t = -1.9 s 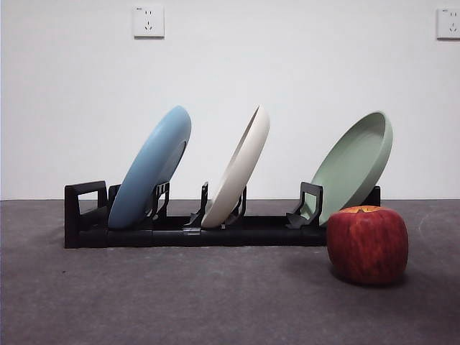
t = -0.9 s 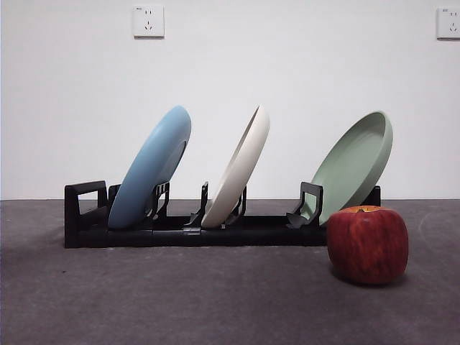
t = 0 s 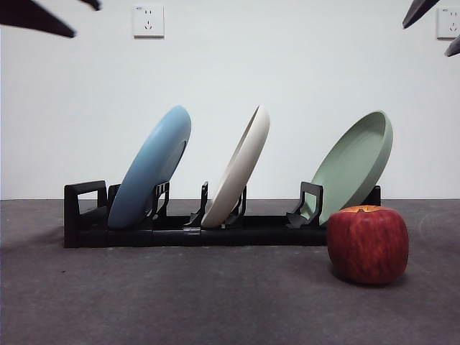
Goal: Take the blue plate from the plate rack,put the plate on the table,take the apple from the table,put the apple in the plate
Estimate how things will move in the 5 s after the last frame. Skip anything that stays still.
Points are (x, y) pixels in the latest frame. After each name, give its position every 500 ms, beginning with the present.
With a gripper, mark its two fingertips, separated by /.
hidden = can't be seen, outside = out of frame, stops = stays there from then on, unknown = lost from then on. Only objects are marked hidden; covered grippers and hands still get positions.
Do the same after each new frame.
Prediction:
blue plate: (149, 167) (150, 167) (154, 143) (144, 37) (83, 4) (142, 171) (186, 263) (184, 272) stops
red apple: (368, 245) (368, 245) (368, 245) (368, 245) (368, 245) (368, 245) (368, 245) (368, 245) (363, 239) (306, 162) (239, 169)
left gripper: (74, 34)/(99, 9) (162, 98)/(188, 83) (171, 90)/(188, 87) outside outside (216, 201)/(227, 196) (229, 281)/(240, 269) (236, 18)/(295, 9) outside outside outside
right gripper: (404, 27)/(446, 55) (404, 26)/(445, 53) (403, 26)/(444, 53) (404, 26)/(445, 53) (405, 26)/(446, 54) (406, 29)/(448, 56) (408, 35)/(452, 63) (352, 75)/(420, 108) (316, 213)/(393, 212) (265, 157)/(336, 161) (202, 180)/(271, 176)

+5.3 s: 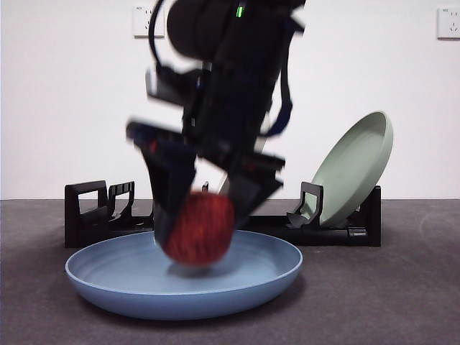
red apple: (197, 228) (191, 239) (186, 239) stops
left gripper: outside outside outside outside (97, 47)/(104, 40) (50, 85)/(57, 77) (19, 46)/(25, 39) outside outside outside outside
right gripper: (160, 244)/(232, 226) (165, 175)/(243, 182) (170, 109)/(252, 133) outside (398, 35)/(404, 39) (404, 91)/(410, 100) (404, 91)/(410, 100) (404, 91)/(410, 100) (404, 91)/(410, 100) (409, 93)/(416, 101) (414, 94)/(420, 103)

